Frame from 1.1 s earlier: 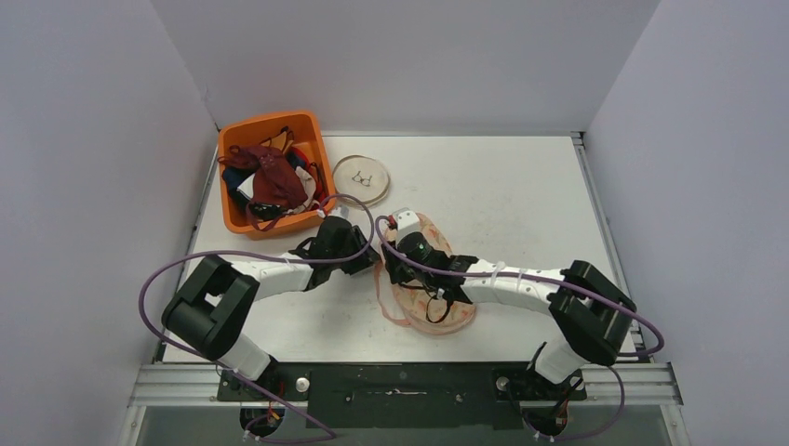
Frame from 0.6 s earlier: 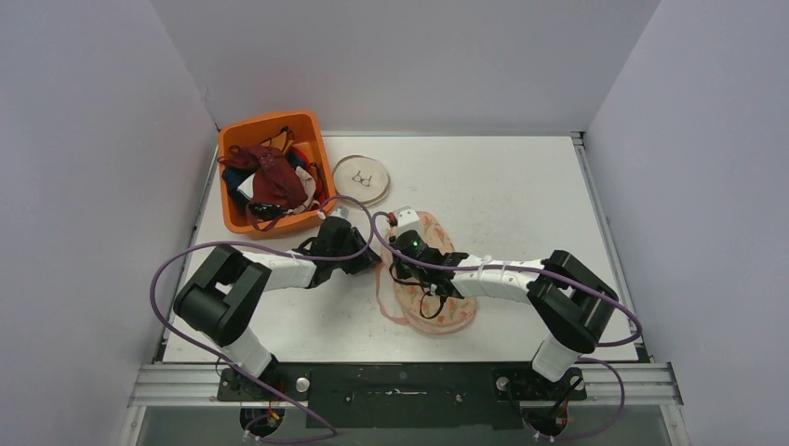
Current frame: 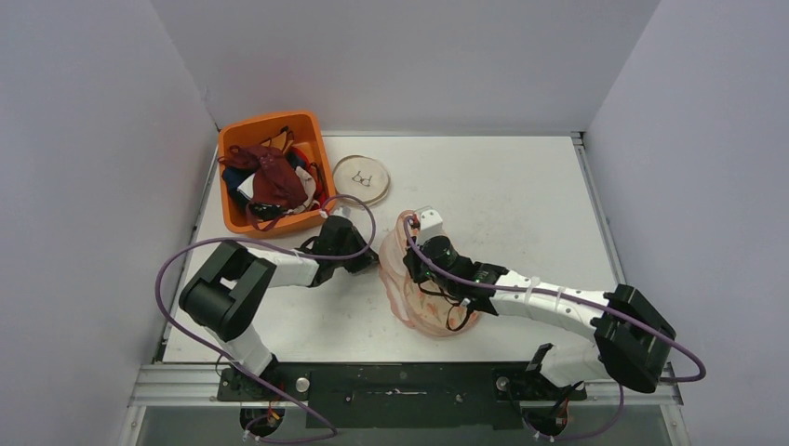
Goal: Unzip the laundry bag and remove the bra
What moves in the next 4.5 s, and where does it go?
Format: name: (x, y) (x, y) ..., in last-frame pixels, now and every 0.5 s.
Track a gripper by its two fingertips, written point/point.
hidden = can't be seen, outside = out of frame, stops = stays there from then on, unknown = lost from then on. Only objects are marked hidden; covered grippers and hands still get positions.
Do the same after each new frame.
robot's left gripper: (379, 258)/(380, 258) (381, 255)/(382, 255) (369, 247)/(377, 242) (404, 237)/(406, 237) (394, 252)/(395, 252) (393, 252)/(394, 251) (379, 234)/(389, 230) (348, 274)/(363, 269) (351, 281)/(366, 275) (348, 281)/(363, 276)
robot's right gripper: (405, 259)/(407, 258) (397, 282)/(400, 280) (392, 272)/(419, 258) (427, 291)/(437, 287) (420, 324)/(426, 321) (421, 324)/(428, 320) (427, 271)/(455, 265) (457, 283)/(486, 294) (458, 295)/(486, 314) (472, 272)/(483, 282)

